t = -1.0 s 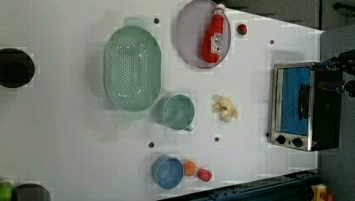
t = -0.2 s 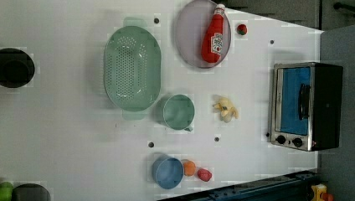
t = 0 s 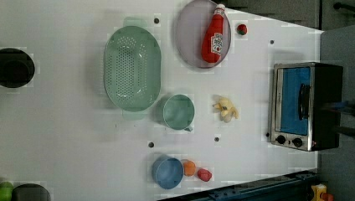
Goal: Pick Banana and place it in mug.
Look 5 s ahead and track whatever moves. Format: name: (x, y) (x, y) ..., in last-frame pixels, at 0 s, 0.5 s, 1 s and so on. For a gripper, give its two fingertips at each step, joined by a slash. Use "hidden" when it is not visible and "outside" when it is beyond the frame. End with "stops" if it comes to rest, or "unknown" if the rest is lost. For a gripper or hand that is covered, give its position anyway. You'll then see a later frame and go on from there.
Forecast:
peeled toy banana: (226, 109) (226, 109) (226, 109) (225, 109) (227, 98) (250, 98) (288, 100) (272, 110) (216, 128) (188, 118) (178, 113)
black robot gripper: (321, 107)/(333, 129) (251, 112)/(267, 124) (232, 105)/(243, 108) (218, 114)/(222, 116) (224, 104)/(226, 106) (248, 105)/(251, 106) (282, 109)/(286, 111) (265, 120)/(269, 122) (210, 137)/(214, 139) (186, 127)/(190, 129) (180, 118)/(194, 130)

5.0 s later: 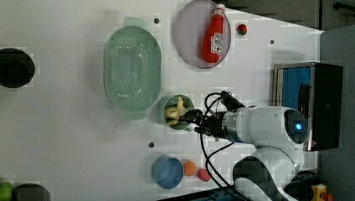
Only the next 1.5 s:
black robot gripper: (179, 118)/(194, 130) (200, 109)/(221, 124) (300, 82)/(311, 110) (345, 87)/(353, 112)

